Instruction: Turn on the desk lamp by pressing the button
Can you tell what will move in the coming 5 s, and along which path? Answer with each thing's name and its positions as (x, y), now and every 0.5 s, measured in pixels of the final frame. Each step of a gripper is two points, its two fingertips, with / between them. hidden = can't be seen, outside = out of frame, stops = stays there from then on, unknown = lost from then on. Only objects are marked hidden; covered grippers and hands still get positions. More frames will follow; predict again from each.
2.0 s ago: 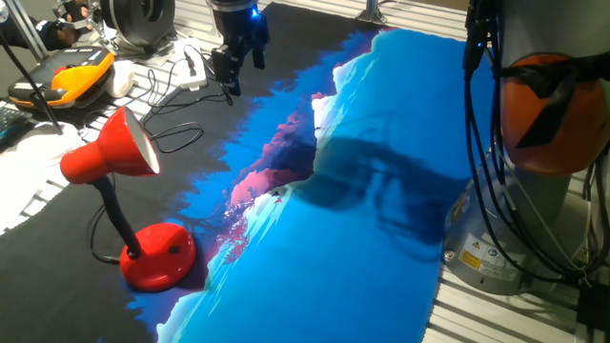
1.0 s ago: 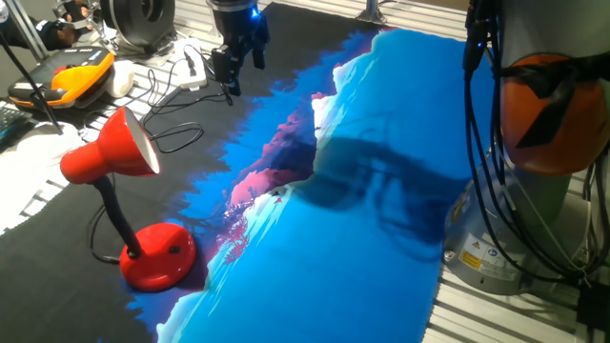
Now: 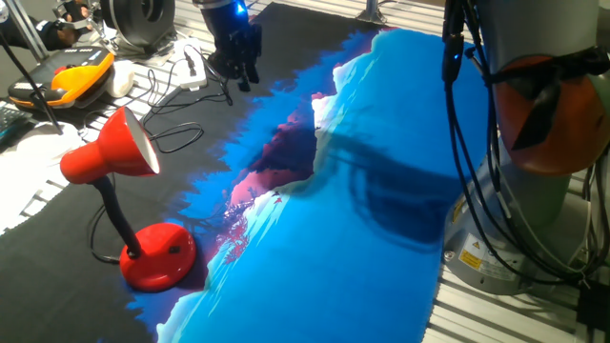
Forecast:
gripper: (246, 89)/(253, 83) (250, 86)/(250, 86) (250, 86)/(250, 86) (250, 86)/(250, 86) (249, 87)/(249, 87) (249, 87)/(249, 87) (248, 87)/(248, 87) (246, 89)/(246, 89) (230, 109)/(230, 109) (218, 140)/(218, 140) (206, 168)/(206, 168)

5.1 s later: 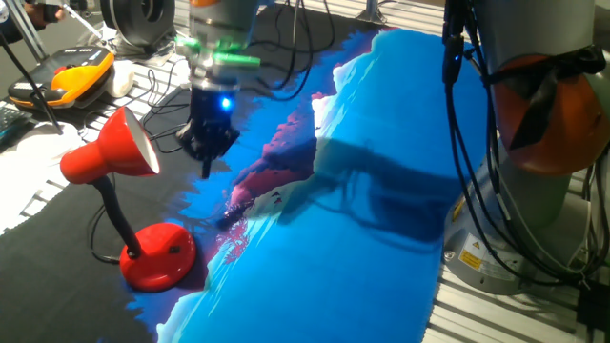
gripper: (204, 173)/(204, 173) (199, 184)/(199, 184) (197, 191)/(197, 191) (194, 204)/(194, 204) (191, 211)/(191, 211) (192, 211)/(192, 211) (192, 211)/(192, 211) (191, 211)/(191, 211) (186, 222)/(186, 222) (175, 233)/(175, 233) (173, 241)/(173, 241)

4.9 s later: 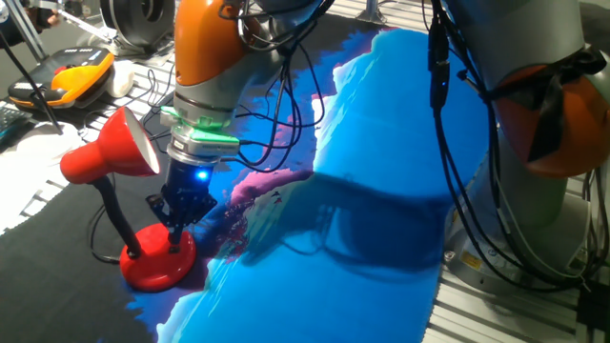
gripper: (173, 241)/(173, 241) (170, 245)/(170, 245) (170, 248)/(170, 248) (172, 249)/(172, 249) (174, 250)/(174, 250) (176, 251)/(176, 251) (180, 242)/(180, 242) (188, 228)/(188, 228) (200, 210)/(200, 210) (207, 183)/(207, 183) (200, 157)/(200, 157)

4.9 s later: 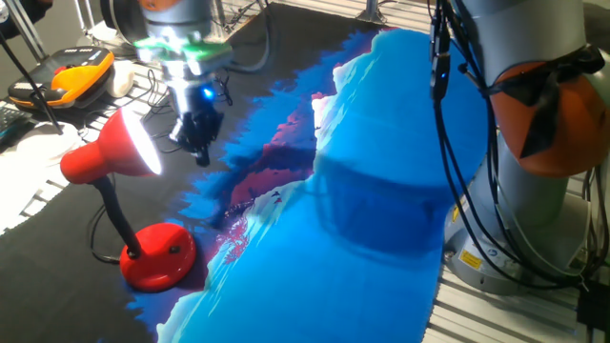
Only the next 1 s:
gripper: (203, 164)/(203, 164) (201, 151)/(201, 151) (202, 146)/(202, 146)

